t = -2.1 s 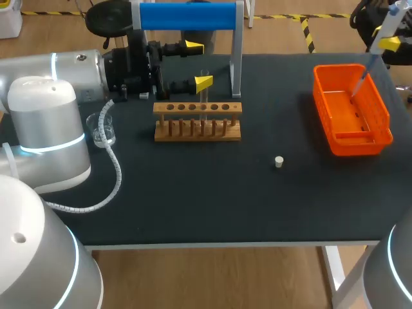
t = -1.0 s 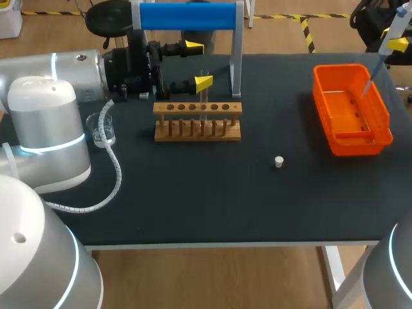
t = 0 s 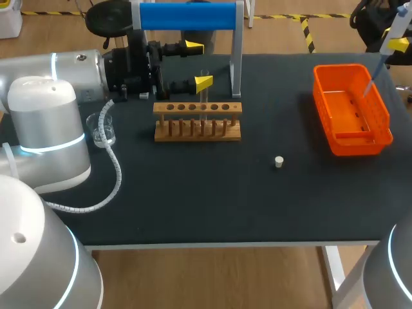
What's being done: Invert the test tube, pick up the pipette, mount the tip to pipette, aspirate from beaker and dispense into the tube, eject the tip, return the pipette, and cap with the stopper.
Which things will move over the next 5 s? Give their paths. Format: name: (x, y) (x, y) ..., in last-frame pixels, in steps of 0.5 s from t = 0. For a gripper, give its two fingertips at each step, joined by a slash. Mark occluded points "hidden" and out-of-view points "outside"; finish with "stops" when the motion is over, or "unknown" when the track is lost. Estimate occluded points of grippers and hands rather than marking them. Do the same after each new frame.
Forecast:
robot's left gripper: (204, 49)/(212, 76) (204, 49)/(212, 76) (236, 24)/(248, 48) (287, 1)/(299, 25) (303, 7)/(307, 15) (328, 3)/(328, 3) outside outside outside outside outside

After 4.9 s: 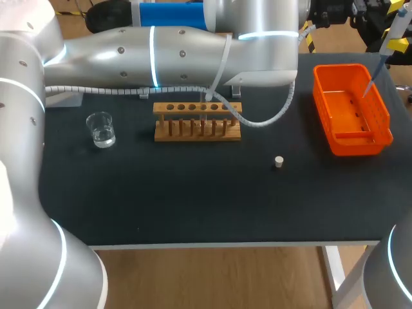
clear pipette tip: (368, 89) (368, 89) (368, 89) (368, 89) (369, 90) (369, 91) (347, 118) (342, 118) stops
robot's left gripper: outside (407, 0)/(407, 0) (408, 0)/(408, 0) (409, 2)/(409, 2) (408, 4)/(408, 4) (406, 7)/(406, 7) (404, 11)/(404, 11) (405, 9)/(405, 9) outside outside outside/(372, 1)

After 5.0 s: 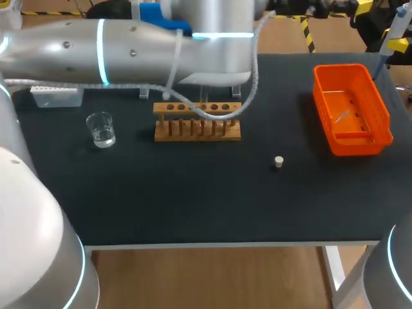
grey and blue pipette: (395, 35) (395, 35) (395, 35) (395, 35) (395, 35) (395, 35) (390, 37) (363, 47) (324, 61) (280, 70) (252, 70)
robot's left gripper: outside/(372, 1) outside/(327, 19) (260, 27)/(272, 52) (217, 39)/(228, 63) (205, 46)/(214, 70) stops
robot's right gripper: (386, 42)/(382, 35) (386, 42)/(382, 35) (386, 42)/(382, 35) (386, 42)/(382, 35) (386, 42)/(382, 35) (386, 42)/(382, 35) (385, 43)/(381, 36) (351, 59)/(347, 52) (311, 75)/(307, 68) (268, 83)/(266, 76) (238, 83)/(236, 76)

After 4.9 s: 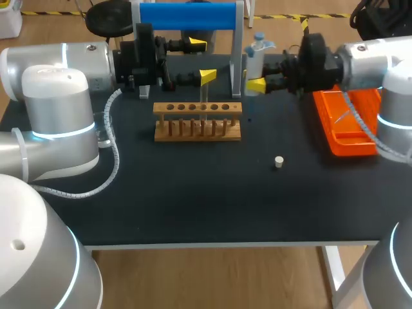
grey and blue pipette: (255, 71) (238, 69) (222, 67) (210, 66) (207, 66) stops
robot's left gripper: (207, 46)/(216, 70) (207, 46)/(216, 70) (207, 46)/(216, 70) (207, 46)/(216, 70) (208, 47)/(215, 68) (210, 53)/(213, 62) stops
robot's right gripper: (243, 83)/(241, 76) (220, 83)/(218, 76) (208, 80)/(206, 74) (200, 78)/(198, 71) (197, 78)/(196, 71) (196, 78)/(195, 71) (196, 78)/(194, 72) (203, 84)/(198, 61) (231, 73)/(227, 48) (239, 57)/(239, 34) (232, 47)/(234, 25)

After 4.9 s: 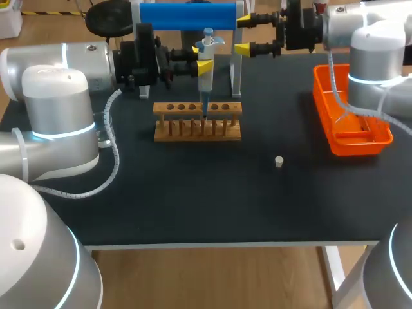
grey and blue pipette: (206, 67) (206, 67) (206, 67) (206, 67) (206, 67) (206, 67) (206, 67) (206, 67) (206, 67) (206, 67) (193, 64)
robot's left gripper: (210, 55)/(213, 61) (210, 55)/(213, 61) (210, 55)/(213, 61) (210, 55)/(213, 61) (210, 55)/(213, 61) (210, 55)/(213, 61) (210, 55)/(213, 61) (210, 55)/(213, 61) (210, 55)/(213, 61) (210, 55)/(213, 61) (201, 53)/(204, 59)
robot's right gripper: (233, 47)/(234, 25) (232, 47)/(234, 25) (232, 46)/(233, 25) (224, 44)/(228, 23) (219, 42)/(226, 22) (215, 42)/(224, 22) (213, 41)/(223, 22) stops

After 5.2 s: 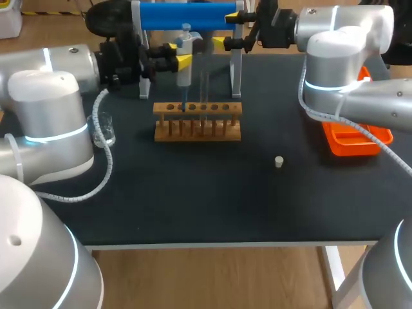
grey and blue pipette: (185, 62) (156, 49) (145, 41) (147, 37) (148, 34) (150, 31) (152, 27) (155, 23) (154, 21) (157, 22) (162, 24)
robot's left gripper: (187, 50)/(191, 56) (155, 37)/(160, 42) (143, 29)/(149, 33) (144, 25)/(150, 28) (145, 21)/(152, 23) (147, 19)/(155, 20) (150, 16)/(158, 17) (152, 12)/(160, 13) (151, 10)/(159, 11) (152, 9)/(160, 10) (154, 12)/(162, 13)

